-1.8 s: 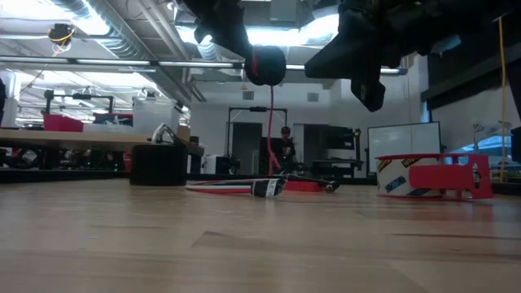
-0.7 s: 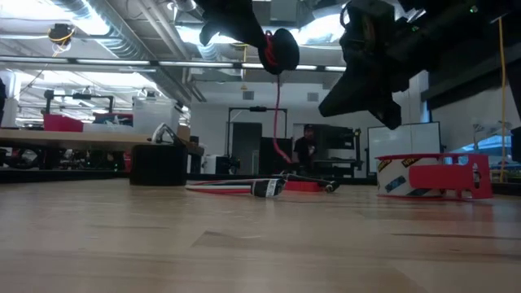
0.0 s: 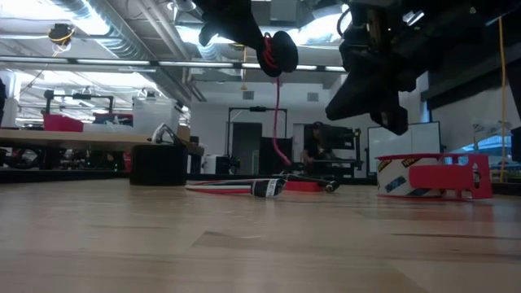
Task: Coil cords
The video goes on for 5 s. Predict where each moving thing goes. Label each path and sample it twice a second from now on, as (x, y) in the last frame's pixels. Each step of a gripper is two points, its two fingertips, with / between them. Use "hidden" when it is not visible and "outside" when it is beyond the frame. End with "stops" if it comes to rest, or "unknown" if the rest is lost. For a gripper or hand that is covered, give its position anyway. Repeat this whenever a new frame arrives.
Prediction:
black spool: (278, 54) (279, 53) (281, 50) (282, 47) (270, 42) (255, 38) (253, 28) (251, 15) (256, 11) (261, 6) (265, 2)
red cord: (274, 90) (275, 89) (278, 86) (279, 84) (269, 83) (253, 88) (258, 86) (263, 84) (270, 76) (277, 69) (285, 60)
robot's left gripper: (265, 48)/(265, 48) (265, 47)/(265, 47) (268, 43)/(268, 43) (270, 41)/(270, 41) (261, 33)/(261, 33) (240, 33)/(240, 33) (238, 21)/(238, 21) (235, 9)/(235, 9) outside outside outside
robot's right gripper: (326, 115)/(328, 119) (326, 113)/(328, 116) (327, 117)/(329, 121) (327, 117)/(329, 121) (320, 102)/(323, 107) (312, 95)/(314, 99) (314, 94)/(317, 99) (305, 137)/(324, 163) (255, 61)/(271, 93) (270, 83)/(289, 109) (286, 84)/(303, 104)

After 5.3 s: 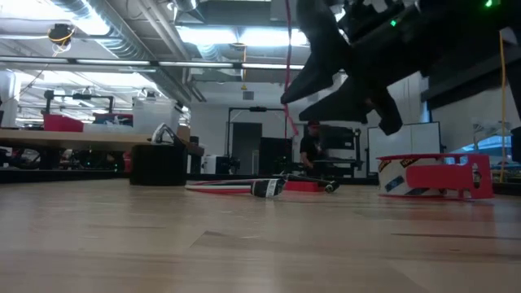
black spool: hidden hidden hidden hidden hidden (262, 3) hidden (270, 29) (243, 43) (233, 30) (233, 17)
red cord: (289, 53) (291, 45) (294, 42) (297, 40) (283, 24) (270, 12) (276, 13) (257, 22) (237, 31) (233, 29) (240, 19)
robot's left gripper: outside outside outside outside outside outside outside (257, 20)/(257, 20) (229, 26)/(229, 26) (218, 11)/(218, 11) outside
robot's right gripper: (283, 100)/(300, 116) (285, 98)/(301, 113) (284, 96)/(301, 112) (286, 110)/(287, 111) (266, 81)/(266, 82) (248, 47)/(248, 48) (233, 25)/(233, 25) outside outside (261, 11)/(261, 11) (276, 40)/(276, 40)

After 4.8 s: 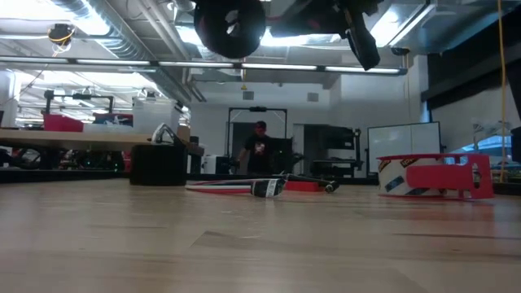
black spool: (230, 24) (241, 3) (236, 7) (232, 10) (229, 12) hidden hidden (312, 2) hidden hidden hidden
red cord: (236, 23) (249, 11) (243, 11) (237, 11) (255, 10) (309, 9) (323, 6) (310, 4) hidden hidden hidden
robot's left gripper: (214, 2)/(214, 2) outside outside outside outside outside outside outside outside outside outside
robot's right gripper: (273, 36)/(273, 36) (279, 48)/(279, 48) (266, 73)/(266, 73) (267, 75)/(267, 75) (291, 31)/(291, 31) (287, 22)/(287, 22) (285, 18)/(285, 18) outside outside outside outside

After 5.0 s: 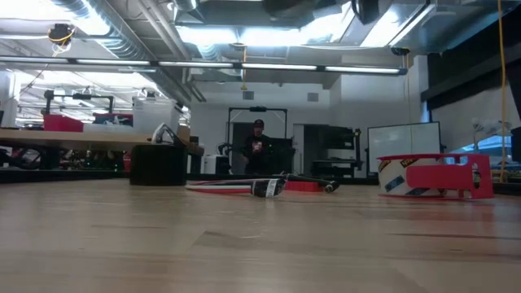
black spool: hidden hidden (317, 190) (313, 190) (326, 190) (332, 190) (342, 190) (355, 190) stops
red cord: hidden hidden (298, 162) (286, 165) (310, 166) (339, 167) (364, 176) (377, 185) (376, 180) (376, 179) (378, 183)
robot's left gripper: outside outside outside outside outside outside outside outside outside (109, 61)/(109, 61) (129, 73)/(129, 73)
robot's right gripper: outside outside (296, 7)/(296, 8) (278, 33)/(278, 34) (370, 31)/(370, 32) (450, 145)/(450, 146) outside (515, 198)/(515, 198) (480, 160)/(480, 160) (470, 148)/(470, 148) (485, 168)/(485, 168)

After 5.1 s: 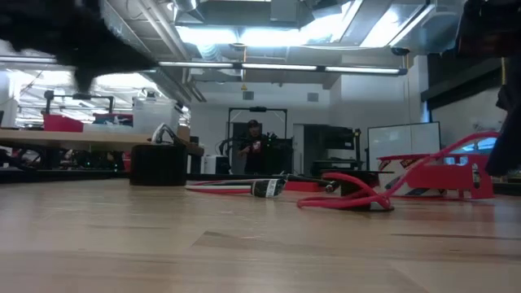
black spool: (358, 190) (359, 190) (357, 190) (350, 190) (347, 190) (347, 190) (340, 189) (339, 189) (334, 188) (319, 186) (319, 186)
red cord: (379, 185) (381, 187) (379, 193) (374, 188) (366, 186) (364, 186) (351, 187) (343, 187) (336, 184) (327, 182) (328, 183)
robot's left gripper: (149, 67)/(149, 67) (197, 84)/(197, 84) (205, 115)/(205, 115) (257, 120)/(257, 120) (284, 118)/(284, 118) (324, 147)/(324, 147) (319, 165)/(319, 165) (315, 173)/(315, 173) (326, 162)/(326, 162) (324, 166)/(324, 166) (323, 165)/(324, 164)
robot's right gripper: (487, 174)/(487, 174) (504, 187)/(503, 187) (518, 212)/(518, 212) (460, 187)/(460, 187) (422, 173)/(422, 173) (413, 170)/(413, 170) (385, 165)/(385, 165) (349, 155)/(349, 155) (318, 136)/(318, 136) (316, 129)/(316, 129) (319, 133)/(319, 133)

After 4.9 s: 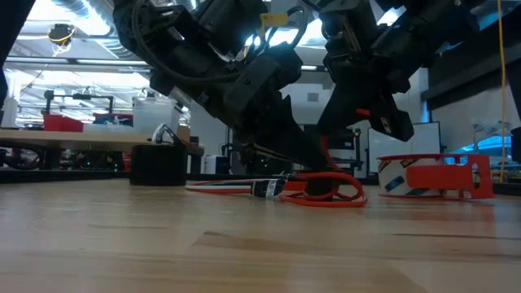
black spool: (319, 186) (318, 186) (317, 186) (316, 186) (314, 186) (312, 186) (311, 186) (311, 186) (311, 186) (308, 186) (305, 186)
red cord: (328, 183) (329, 183) (330, 183) (329, 182) (323, 180) (317, 178) stops
robot's left gripper: (323, 166)/(324, 165) (319, 163)/(324, 164) (326, 145)/(333, 146) (333, 140)/(336, 141) (329, 143)/(329, 142) (317, 158)/(317, 158) (312, 163)/(312, 163) stops
robot's right gripper: (319, 133)/(319, 133) (319, 133)/(319, 133) (314, 124)/(314, 124) (312, 122)/(312, 122) (315, 119)/(317, 123) (323, 98)/(324, 102) (322, 137)/(325, 139) (316, 153)/(318, 155) (328, 164)/(329, 165) (323, 159)/(323, 159) (314, 172)/(315, 172)

